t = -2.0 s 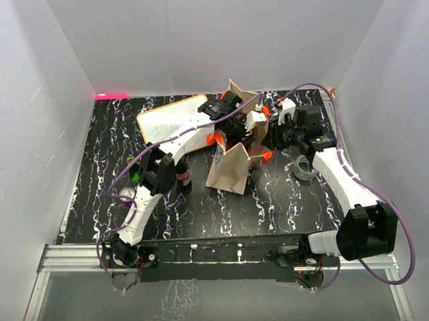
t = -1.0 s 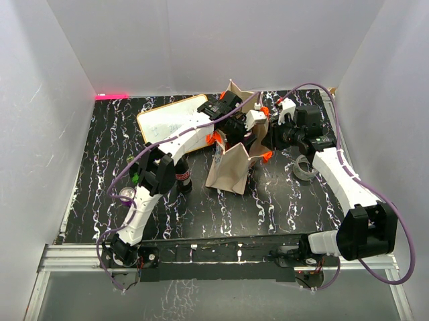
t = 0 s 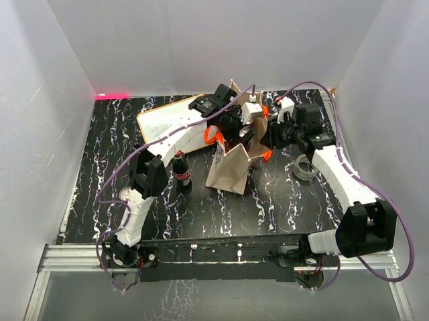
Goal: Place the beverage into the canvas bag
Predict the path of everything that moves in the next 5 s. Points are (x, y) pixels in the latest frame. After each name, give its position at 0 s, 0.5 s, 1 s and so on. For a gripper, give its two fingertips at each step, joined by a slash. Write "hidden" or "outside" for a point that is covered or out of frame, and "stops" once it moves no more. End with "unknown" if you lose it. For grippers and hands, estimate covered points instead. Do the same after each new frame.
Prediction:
purple soda can: (132, 200) (132, 200) (132, 200) (132, 200) (132, 200) (132, 200) (132, 200) (133, 199) (136, 191) (137, 156) (163, 114)
robot's left gripper: (238, 135)/(246, 152) (239, 115)/(247, 136) (186, 83)/(204, 107) (120, 130)/(144, 147) (119, 183)/(140, 198) (116, 187)/(139, 198) (118, 190)/(139, 199) (124, 197)/(137, 203) (125, 186)/(138, 193) (122, 149)/(136, 157) (153, 107)/(165, 116)
robot's right gripper: (261, 141)/(266, 138) (257, 136)/(266, 133) (252, 128)/(263, 123) (247, 129)/(259, 124) (244, 131)/(255, 126) (242, 132)/(254, 126) (243, 131)/(254, 126) (243, 131)/(255, 125) (242, 131)/(255, 125) (241, 129)/(253, 124) (243, 126)/(258, 119)

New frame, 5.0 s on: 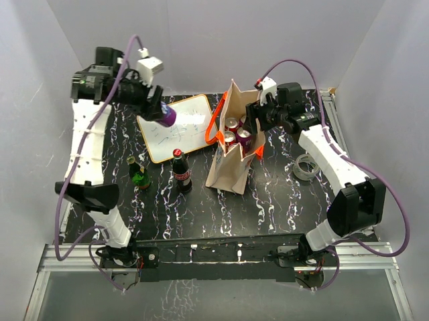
purple soda can: (163, 114) (230, 106) (245, 124) (233, 137) (226, 153) (227, 156) hidden hidden hidden hidden hidden
robot's left gripper: (152, 107)/(164, 116) (218, 98)/(227, 112) (238, 116)/(246, 128) (226, 132)/(230, 145) (219, 145)/(222, 160) (219, 149)/(223, 163) (217, 148)/(221, 162) (217, 149)/(222, 162) stops
robot's right gripper: (243, 126)/(258, 119) (250, 123)/(266, 114) (268, 128)/(286, 122) (267, 130)/(284, 124) (260, 135)/(276, 128) (259, 147)/(271, 139) stops

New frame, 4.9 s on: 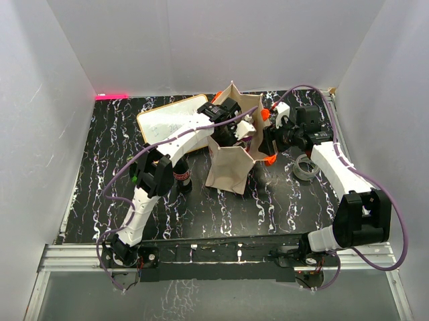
green glass bottle: (139, 175) hidden hidden (139, 175) (139, 175) (139, 175) (139, 175) (139, 175) (139, 174) (141, 161) (144, 129)
robot's left gripper: (218, 151)/(225, 162) (217, 144)/(227, 161) (216, 132)/(228, 151) (216, 107)/(229, 128) (163, 96)/(183, 114) (102, 137)/(128, 140) (118, 156)/(138, 158) (126, 163)/(138, 164) (131, 163)/(139, 164) (133, 153)/(139, 155) (131, 107)/(138, 109)
robot's right gripper: (259, 148)/(271, 141) (259, 148)/(271, 141) (259, 145)/(270, 138) (258, 139)/(270, 133) (258, 134)/(271, 129) (254, 134)/(266, 129) (253, 132)/(266, 128) stops

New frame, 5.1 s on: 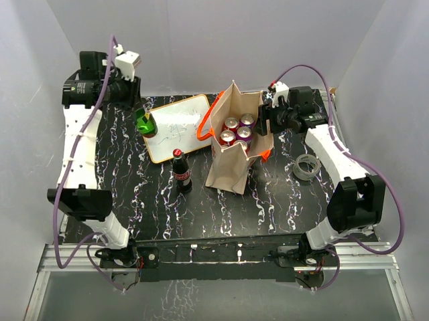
green glass bottle: (144, 121) (187, 98) (225, 104) (241, 123) (244, 136) (244, 143) (242, 145) (241, 147) (241, 148) hidden hidden
robot's left gripper: (137, 102)/(144, 104) (183, 75)/(189, 79) (231, 74)/(236, 80) (250, 100)/(254, 105) (249, 121)/(252, 126) (249, 126)/(252, 131) (246, 132)/(249, 137) (245, 137)/(248, 142) (246, 139)/(249, 144) (247, 141)/(249, 146) (247, 150)/(249, 154)
robot's right gripper: (253, 129)/(266, 125) (256, 125)/(270, 119) (259, 123)/(274, 116) (263, 126)/(278, 118) (268, 129)/(284, 123) (272, 134)/(288, 129) (274, 134)/(290, 130) (269, 143)/(282, 140) (269, 143)/(270, 142) (268, 137)/(269, 137) (268, 135)/(269, 135)

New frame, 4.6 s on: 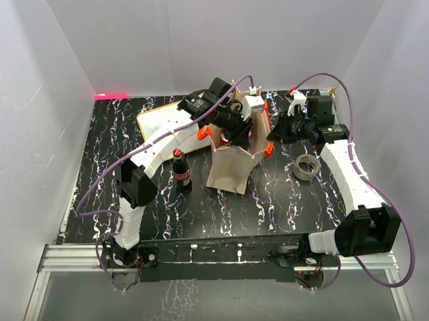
robot's left gripper: (247, 141)/(250, 146) (246, 151)/(249, 155) (246, 154)/(248, 159) (249, 158)/(249, 163) (252, 161)/(252, 168) (255, 158)/(254, 169) (256, 136)/(257, 149) (204, 107)/(214, 126) (176, 139)/(189, 155) (176, 154)/(185, 163) (179, 155)/(184, 161)

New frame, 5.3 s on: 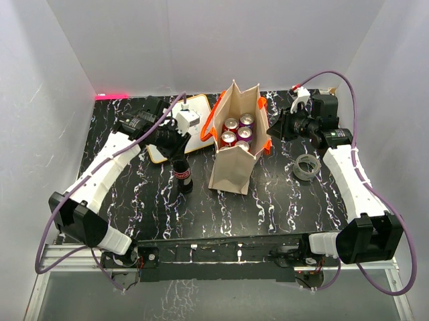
cola bottle with red cap: (182, 172) (184, 151) (184, 112) (200, 96) (218, 92) (230, 112) (238, 127) (242, 140) (236, 137) (230, 133) (227, 139)
robot's left gripper: (180, 155)/(184, 158) (181, 138)/(185, 143) (184, 88)/(189, 93) (204, 70)/(209, 76) (231, 62)/(237, 69) (248, 82)/(253, 90) (263, 99)/(267, 107) (254, 120)/(257, 126) (247, 115)/(251, 121) (242, 113)/(246, 120) (235, 119)/(239, 125)
robot's right gripper: (268, 130)/(270, 130) (268, 130)/(271, 130) (268, 130)/(271, 129) (271, 127)/(273, 127) (283, 124)/(286, 124) (286, 128)/(289, 127) (285, 131)/(288, 130) (283, 134)/(286, 134) stops

